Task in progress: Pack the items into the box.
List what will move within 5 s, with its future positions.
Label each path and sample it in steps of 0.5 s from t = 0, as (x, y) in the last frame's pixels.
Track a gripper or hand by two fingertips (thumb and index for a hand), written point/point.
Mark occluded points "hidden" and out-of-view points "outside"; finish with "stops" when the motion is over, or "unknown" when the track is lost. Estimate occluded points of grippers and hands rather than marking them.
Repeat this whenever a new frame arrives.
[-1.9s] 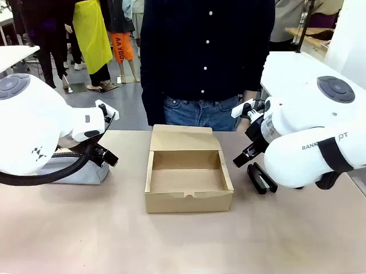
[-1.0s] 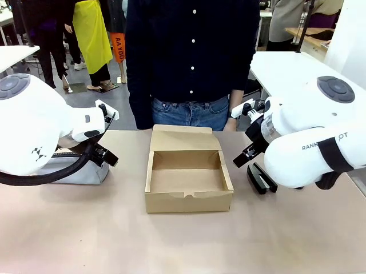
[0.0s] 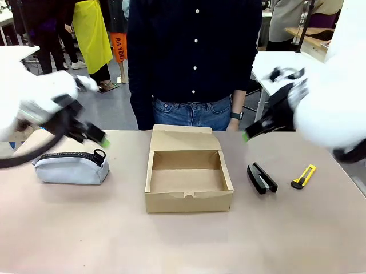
hand on the right: (226, 135)/(230, 142) (226, 134)/(230, 141) (222, 130)/(229, 135) (248, 117)/(261, 122) (274, 137)/(297, 149) stops
robot's left gripper: (105, 144)/(84, 139) outside outside outside stops
robot's right gripper: (269, 130)/(246, 136) outside/(362, 86) outside outside outside outside outside outside/(351, 132) (359, 164)/(322, 149) (358, 157)/(322, 141) (358, 159)/(322, 144)

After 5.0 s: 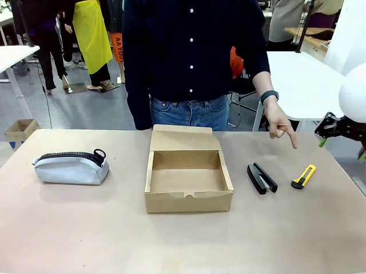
yellow utility knife: (304, 177) (304, 177) (304, 177) (304, 177) (304, 177) (304, 177) (304, 177) (304, 177) (303, 174) (296, 164) (280, 167)
hand on the right: (272, 137)/(295, 148) (272, 138)/(295, 149) (272, 138)/(295, 150) (272, 139)/(294, 149) (270, 138)/(292, 149) (270, 138)/(292, 148) (270, 137)/(291, 148) (264, 133)/(283, 144) (240, 122)/(250, 132) (217, 129)/(224, 136) (211, 132)/(218, 138)
robot's right gripper: (358, 159)/(322, 144) (352, 167)/(318, 152) (341, 171)/(311, 156) (330, 173)/(302, 159) (324, 181)/(298, 167) (318, 182)/(298, 171) (310, 176)/(307, 174) (311, 176)/(307, 174) (316, 170)/(308, 167) (299, 151)/(290, 151) (277, 158)/(271, 162)

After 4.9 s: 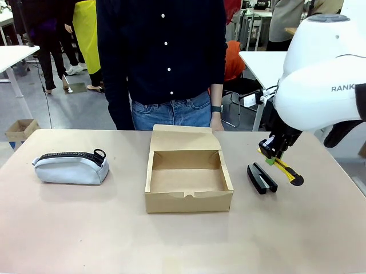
yellow utility knife: (280, 167) (280, 167) (221, 165) (187, 165) (189, 170) (188, 179) (188, 187) stops
hand on the right: (211, 132)/(218, 138) (211, 132)/(218, 138) outside outside (224, 134)/(229, 141) (225, 134)/(229, 141) (225, 134)/(230, 141) (225, 133)/(230, 141) (225, 133)/(230, 140) (223, 132)/(228, 138) (221, 128)/(229, 134)
robot's right gripper: (277, 158)/(270, 162) (274, 156)/(268, 160) (198, 143)/(196, 150) (179, 166)/(179, 172) (182, 165)/(182, 171) (181, 159)/(181, 175) (186, 149)/(185, 170) (266, 139)/(256, 153) outside outside outside

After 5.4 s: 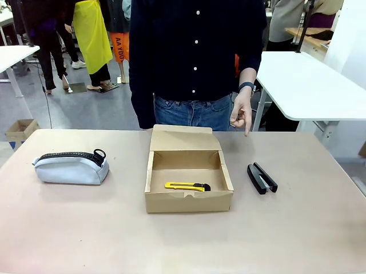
black stapler: (262, 178) (262, 178) (262, 178) (262, 178) (262, 178) (262, 178) (262, 178) (262, 178) (262, 178) (266, 176) (276, 172)
hand on the right: (232, 121)/(246, 136) (234, 122)/(249, 137) (235, 124)/(252, 139) (236, 124)/(253, 140) (234, 124)/(252, 139) (233, 124)/(250, 140) (232, 124)/(248, 140) (231, 124)/(247, 139) (230, 124)/(246, 139) (228, 126)/(242, 139) (223, 130)/(233, 140)
robot's right gripper: outside outside (363, 151)/(357, 136) (310, 167)/(284, 164) (304, 170)/(276, 169) (285, 174)/(259, 177) (283, 179)/(257, 183) (278, 181)/(252, 185) (266, 181)/(257, 183) (262, 181)/(260, 181) (269, 178)/(257, 180)

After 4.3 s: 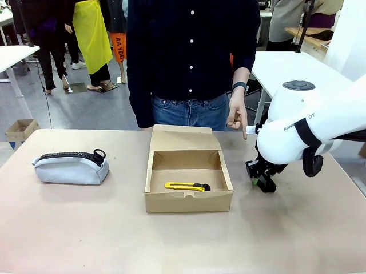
yellow utility knife: (188, 187) (188, 187) (188, 187) (188, 187) (188, 187) (188, 187) (188, 187) (188, 187) (193, 179) stops
black stapler: (261, 178) (272, 173) (283, 169) (265, 163) (229, 155) (198, 153) (189, 160) (185, 163) (184, 193) stops
hand on the right: (229, 124)/(245, 139) (225, 129)/(236, 140) (220, 133)/(227, 141) outside outside (220, 135)/(226, 141) (225, 134)/(229, 141) (227, 133)/(232, 140) (229, 133)/(233, 140) (229, 133)/(233, 140) outside
robot's right gripper: (261, 182)/(261, 182) (266, 180)/(256, 182) (281, 175)/(267, 174) (288, 174)/(273, 172) (256, 154)/(243, 158) (191, 154)/(187, 162) (183, 165)/(184, 172) (188, 161)/(188, 168) (189, 157)/(189, 169) (191, 154)/(191, 170) (235, 140)/(223, 148)

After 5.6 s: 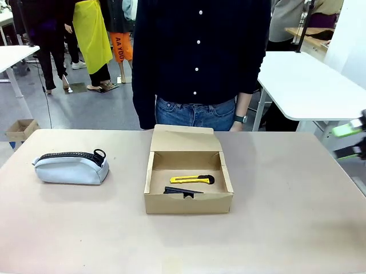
hand on the left: outside outside outside (148, 88)/(146, 94) (117, 110)/(92, 117) (119, 118)/(91, 128) (122, 116)/(95, 126) (125, 114)/(99, 124) stops
robot's left gripper: outside outside outside outside outside outside outside (45, 134)/(41, 126) (46, 149)/(46, 131) (24, 157)/(40, 138) (18, 154)/(46, 138)
robot's right gripper: (335, 157)/(334, 135) (354, 148)/outside stops

